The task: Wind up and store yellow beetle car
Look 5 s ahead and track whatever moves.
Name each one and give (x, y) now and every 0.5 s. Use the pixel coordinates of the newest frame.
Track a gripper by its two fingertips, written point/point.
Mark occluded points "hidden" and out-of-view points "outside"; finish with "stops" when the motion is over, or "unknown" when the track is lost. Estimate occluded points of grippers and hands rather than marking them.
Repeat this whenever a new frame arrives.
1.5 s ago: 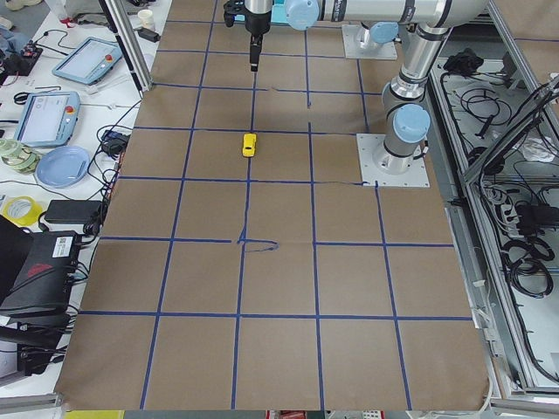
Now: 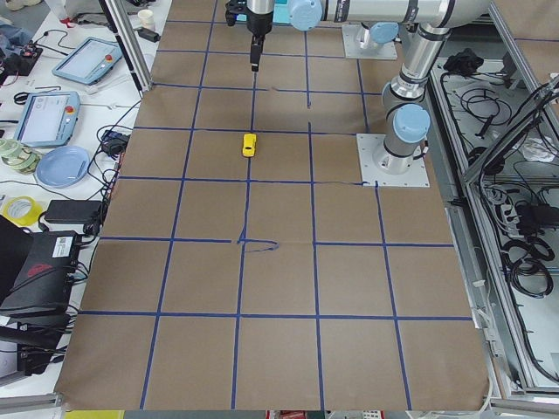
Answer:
robot's left gripper: (256, 72)/(259, 55) (256, 72)/(260, 56) (256, 76)/(258, 60) (256, 76)/(259, 60) (257, 76)/(260, 60) (257, 79)/(261, 62) (254, 101)/(261, 86) (253, 124)/(265, 109) (250, 137)/(265, 124) (244, 139)/(262, 135) (235, 137)/(253, 137)

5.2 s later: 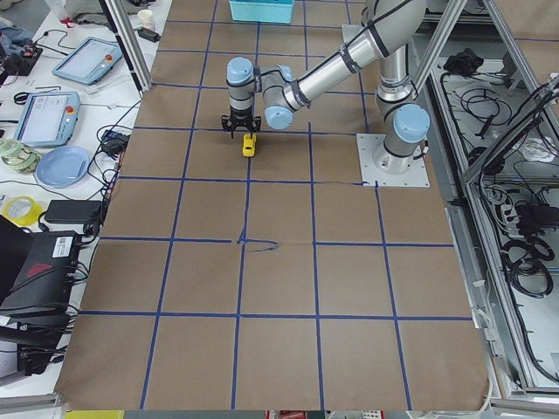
yellow beetle toy car: (249, 145) (249, 145) (249, 145) (249, 145) (249, 145) (249, 145) (249, 146) (248, 149) (247, 153) (247, 157) (247, 159)
robot's left gripper: (234, 138)/(251, 138) (235, 140)/(252, 140) (236, 140)/(253, 140) (238, 140)/(255, 140) (242, 141)/(258, 141) (244, 143)/(257, 142) (245, 145)/(255, 144) (244, 148)/(254, 148) (243, 152)/(254, 151) (243, 155)/(254, 154) (242, 159)/(254, 158)

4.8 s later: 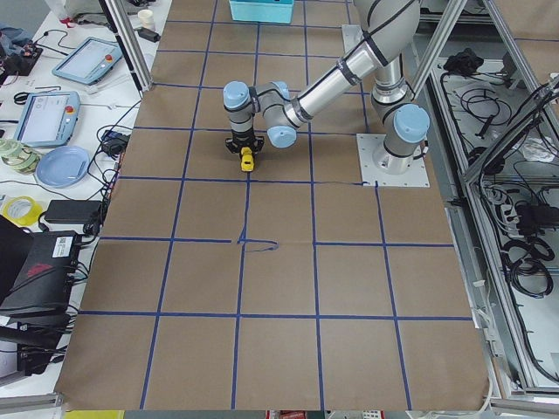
robot's left gripper: (243, 158)/(254, 157) (242, 159)/(254, 158) (243, 159)/(254, 158) (243, 163)/(254, 162) (243, 170)/(255, 169) (244, 174)/(255, 173) (244, 172)/(256, 171) (242, 153)/(253, 153) (242, 145)/(253, 144) (241, 147)/(252, 147) (241, 156)/(252, 156)

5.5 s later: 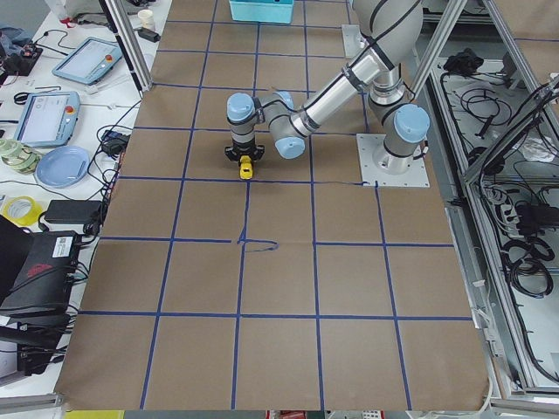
yellow beetle toy car: (245, 167) hidden hidden hidden hidden (245, 79) stops
robot's left gripper: (241, 165)/(252, 165) (235, 165)/(257, 164) (234, 165)/(257, 163) (234, 164)/(257, 163) (234, 164)/(257, 163) (233, 163)/(256, 161) (226, 128)/(249, 123) (237, 77)/(255, 64) (253, 67)/(258, 50) (260, 69)/(260, 51) (264, 69)/(264, 52)
robot's right gripper: (279, 4)/outside (279, 4)/outside (279, 5)/outside (279, 5)/outside (278, 4)/outside (276, 2)/outside (267, 8)/outside (259, 22)/(247, 11) (256, 46)/(240, 38) (258, 61)/(240, 56) (258, 72)/(240, 68)

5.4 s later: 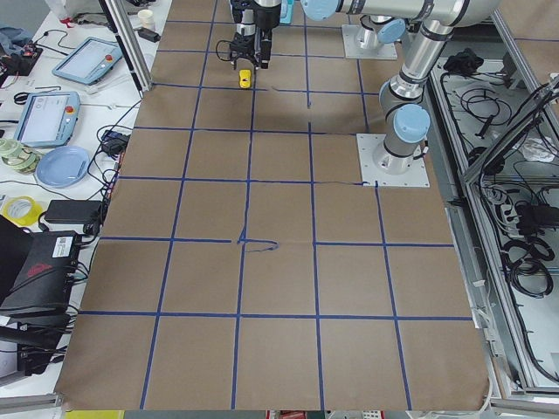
robot's right gripper: (256, 76)/(238, 72) (255, 78)/(237, 74) (254, 81)/(242, 79) (251, 74)/(242, 73) (244, 40)/(236, 38) (247, 5)/(238, 2) outside outside (264, 2)/(257, 1) outside outside

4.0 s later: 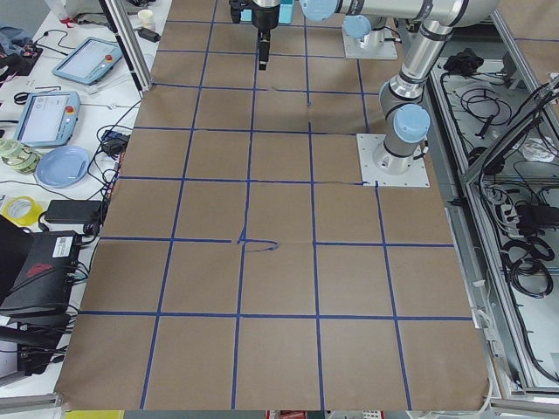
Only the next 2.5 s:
robot's right gripper: (264, 2)/(257, 1) outside outside outside outside outside

